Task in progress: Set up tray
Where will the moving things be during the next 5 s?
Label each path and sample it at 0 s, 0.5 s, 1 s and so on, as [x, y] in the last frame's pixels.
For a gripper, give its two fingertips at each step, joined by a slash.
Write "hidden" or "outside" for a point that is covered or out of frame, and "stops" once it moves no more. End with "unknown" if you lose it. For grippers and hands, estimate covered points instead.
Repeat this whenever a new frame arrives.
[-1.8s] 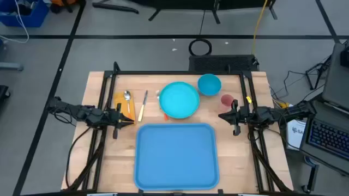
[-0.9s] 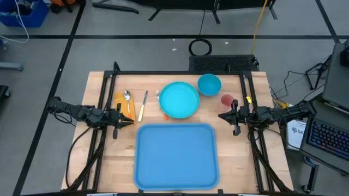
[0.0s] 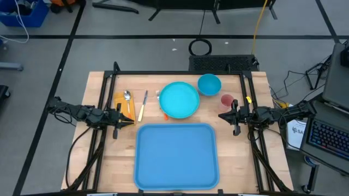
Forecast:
robot's left gripper: [134, 121]/[134, 123] [134, 121]/[134, 123] [134, 121]/[134, 123] [134, 121]/[134, 123] [134, 121]/[134, 123] [134, 121]/[134, 123] [134, 121]/[134, 123] [135, 121]/[134, 123] [134, 117]/[134, 119] [133, 115]/[133, 117] [132, 114]/[132, 116]
robot's right gripper: [218, 117]/[218, 117] [218, 117]/[218, 117] [218, 117]/[218, 117] [218, 117]/[218, 117] [218, 116]/[218, 116] [218, 116]/[218, 116] [221, 112]/[221, 112] [218, 113]/[218, 113] [209, 121]/[209, 120] [194, 131]/[194, 123] [185, 129]/[184, 122]

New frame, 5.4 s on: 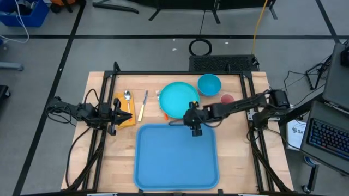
teal plate: [179, 100] [179, 100] [179, 100] [180, 99] [183, 97] [186, 96] [183, 96] [176, 94] [171, 96] [169, 106] [170, 118]
blue bowl: [209, 85] [209, 85] [209, 85] [210, 85] [213, 84] [217, 83] stops
robot's right gripper: [188, 123]/[187, 116] [190, 120]/[189, 113] [190, 117]/[190, 111] [189, 118]/[189, 113] [189, 113]/[189, 113] [189, 114]/[189, 114] [185, 114]/[185, 114] [181, 114]/[181, 114] [178, 118]/[178, 118] [178, 128]/[178, 128] [180, 141]/[180, 141]

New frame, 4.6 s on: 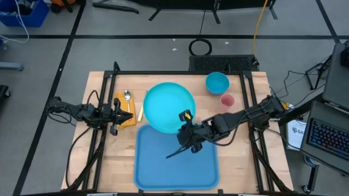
teal plate: [170, 108] [171, 121] [175, 132] [179, 143] [180, 151] [179, 155] [178, 156] stops
robot's right gripper: [179, 131]/[179, 131] [181, 143]/[181, 143] [185, 151]/[185, 151] [190, 163]/[190, 163] [194, 169]/[194, 169] [195, 172]/[195, 172] [195, 174]/[195, 173] [196, 175]/[195, 173] [195, 176]/[193, 174] [191, 169]/[189, 166] [183, 132]/[183, 128]

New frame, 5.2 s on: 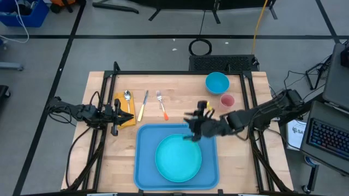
blue bowl: [217, 83] [217, 83] [217, 83] [217, 83] [217, 83] [217, 83] [217, 84] [214, 84] [206, 84] [199, 93] [192, 109]
robot's right gripper: [183, 117]/[184, 113] [191, 97]/[193, 92] [196, 94]/[199, 87] [201, 93]/[205, 88] [205, 92]/[209, 87] [207, 93]/[211, 88] [208, 92]/[210, 90] [208, 92]/[208, 91] [201, 93]/[201, 93] [191, 99]/[191, 99] [184, 118]/[184, 118]

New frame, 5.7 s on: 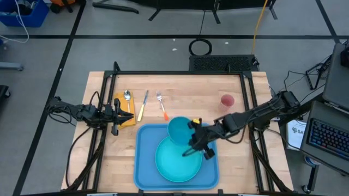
blue bowl: [182, 131] [180, 144] [178, 151] [178, 155] [177, 156] stops
robot's right gripper: [188, 145]/[188, 145] [189, 156]/[189, 156] [188, 163]/[188, 163] [189, 167]/[189, 167] [188, 170]/[188, 170] [188, 170]/[188, 170] [188, 170]/[188, 170] [189, 171]/[186, 167] [188, 165]/[185, 160] [190, 140]/[189, 135] [200, 118]/[200, 113]

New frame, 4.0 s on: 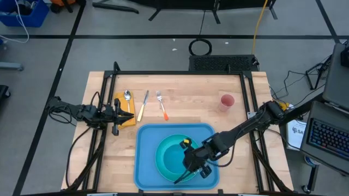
robot's right gripper: [188, 165]/[185, 160] [190, 140]/[189, 135] [200, 118]/[200, 113] [209, 107]/[211, 103] [219, 106]/[222, 102] [223, 109]/[225, 106] [223, 108]/[225, 105] [223, 109]/[224, 107] [223, 109]/[223, 108] [221, 112]/[221, 112] [217, 118]/[217, 118]

